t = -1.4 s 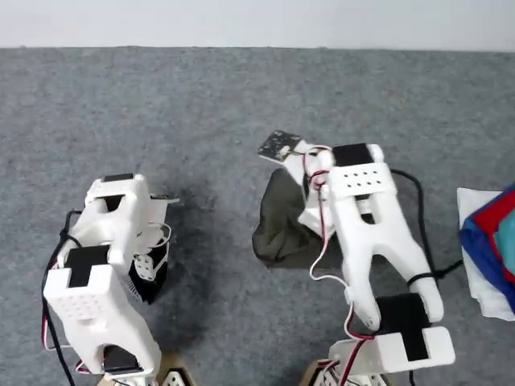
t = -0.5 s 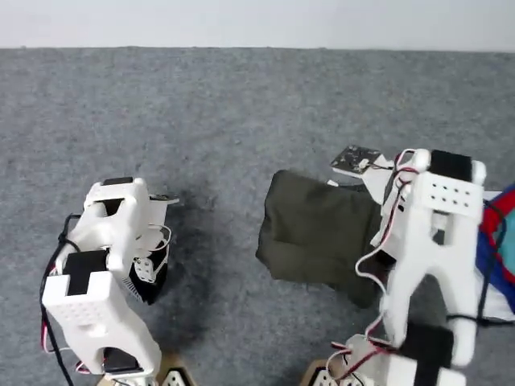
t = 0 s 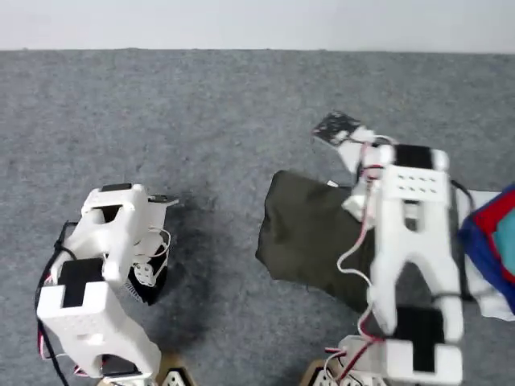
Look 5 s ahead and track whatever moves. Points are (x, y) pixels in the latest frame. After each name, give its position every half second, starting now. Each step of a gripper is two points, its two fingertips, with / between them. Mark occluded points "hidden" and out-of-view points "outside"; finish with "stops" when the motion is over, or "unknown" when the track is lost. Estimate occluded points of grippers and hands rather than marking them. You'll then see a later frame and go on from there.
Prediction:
dark olive folded cloth: (327, 236) (328, 228) (330, 220) (331, 214) (330, 220) (336, 215) (351, 203) (366, 191) (446, 198) (505, 231) (511, 249)
right gripper: (374, 235)/(395, 214) (374, 221)/(394, 202) (374, 207)/(392, 190) (373, 199)/(393, 184) (373, 203)/(395, 192) (379, 200)/(399, 195) (391, 191)/(406, 187) (403, 182)/(414, 179) outside outside outside

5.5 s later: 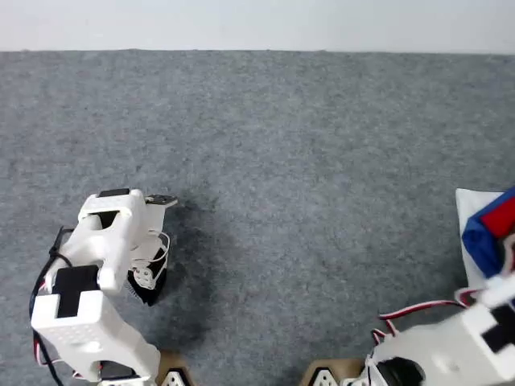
left gripper: (142, 302)/(150, 305) (133, 231)/(141, 230) (108, 248)/(117, 248) (101, 291)/(110, 291) (110, 305)/(119, 305) (116, 300)/(124, 300) (124, 299)/(133, 300) stops
right gripper: outside (434, 149)/(454, 148) (385, 204)/(399, 200) (370, 294)/(378, 289) (363, 309)/(371, 305) (362, 314)/(370, 310) stops

